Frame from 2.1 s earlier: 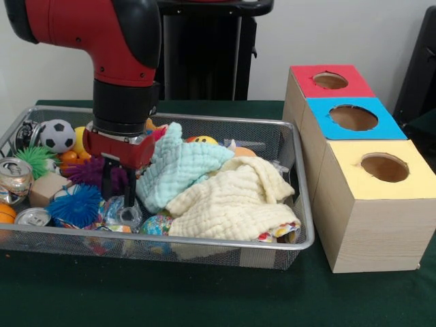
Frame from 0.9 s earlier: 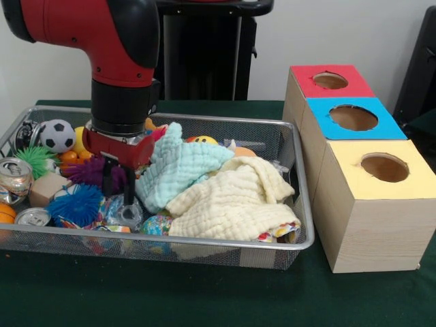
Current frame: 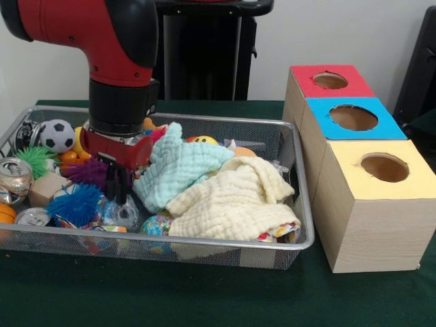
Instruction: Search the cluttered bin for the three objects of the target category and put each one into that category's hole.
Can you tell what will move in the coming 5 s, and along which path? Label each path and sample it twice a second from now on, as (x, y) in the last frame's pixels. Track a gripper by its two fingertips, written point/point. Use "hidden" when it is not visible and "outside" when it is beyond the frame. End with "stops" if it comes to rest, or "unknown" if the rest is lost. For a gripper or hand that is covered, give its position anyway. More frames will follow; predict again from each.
crushed clear plastic bottle: (118, 211) (113, 194) (108, 177) (129, 145) (177, 95) (243, 59) (285, 57) (291, 64) (293, 71) (305, 79) (314, 98)
gripper: (111, 201)/(111, 201) (107, 180)/(107, 180) (100, 164)/(100, 164) (116, 133)/(116, 133) (170, 73)/(170, 73) (244, 35)/(244, 35) (287, 38)/(287, 38) (286, 48)/(286, 48) (291, 56)/(291, 56) (304, 66)/(304, 66) (314, 81)/(314, 81)

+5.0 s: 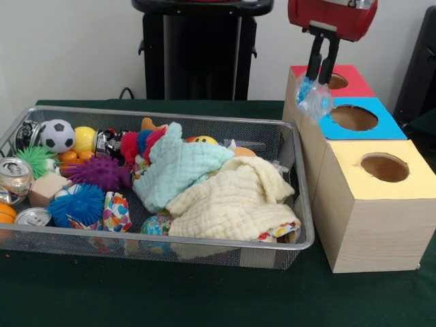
crushed clear plastic bottle: (314, 98) (275, 184) (250, 197) stops
gripper: (314, 81)/(314, 81) (343, 86)/(343, 86) (348, 81)/(348, 81) (275, 96)/(275, 96) (215, 126)/(212, 124) (224, 147)/(199, 133) (235, 163)/(208, 150) (236, 198)/(205, 187) (243, 218)/(214, 208) (256, 220)/(227, 210) (252, 208)/(224, 198)

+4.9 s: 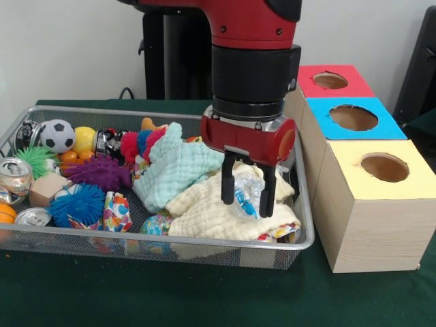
gripper: (256, 214)/(227, 204) (241, 204)/(214, 194) (217, 198)/(193, 188) (217, 192)/(193, 181) (233, 176)/(208, 165) (243, 171)/(217, 161) (259, 176)/(232, 166) (269, 190)/(242, 181) (266, 190)/(239, 181) (265, 190)/(238, 181) (260, 191)/(234, 182)

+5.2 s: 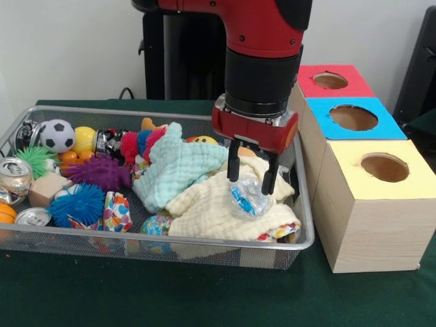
gripper: (260, 191)/(233, 182) (258, 187)/(230, 177) (249, 187)/(221, 177) (243, 194)/(216, 184) (256, 195)/(229, 186) (238, 198)/(213, 188) (207, 206)/(184, 196) (218, 201)/(194, 191) (231, 187)/(205, 177) stops

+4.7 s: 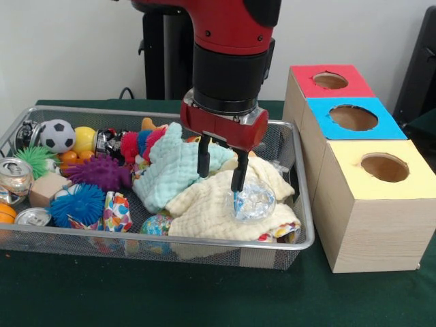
crushed clear plastic bottle: (251, 202) (251, 202) (251, 202) (251, 202) (256, 207) (260, 208) (258, 208) (261, 211) (261, 211) (260, 191) (265, 180)
gripper: (229, 188)/(203, 177) (234, 186)/(208, 176) (245, 191)/(218, 181) (249, 202)/(222, 193) (255, 213)/(229, 206) (260, 214)/(233, 206) (258, 214)/(232, 206) (245, 210)/(245, 210) (245, 209)/(245, 209) (246, 185)/(246, 185) (255, 167)/(255, 167)

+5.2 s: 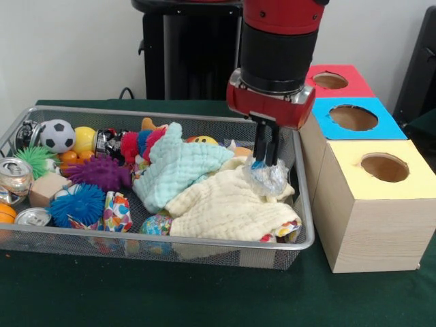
crushed clear plastic bottle: (266, 176) (271, 184) (272, 192) stops
gripper: (260, 161)/(260, 161) (272, 126)/(272, 126) (276, 89)/(276, 89) (280, 94)/(280, 94) (303, 140)/(272, 133) (280, 146)/(249, 137) (262, 142)/(234, 131) (282, 150)/(257, 139) (274, 165)/(250, 154) (264, 179)/(241, 168) (260, 185)/(237, 174)

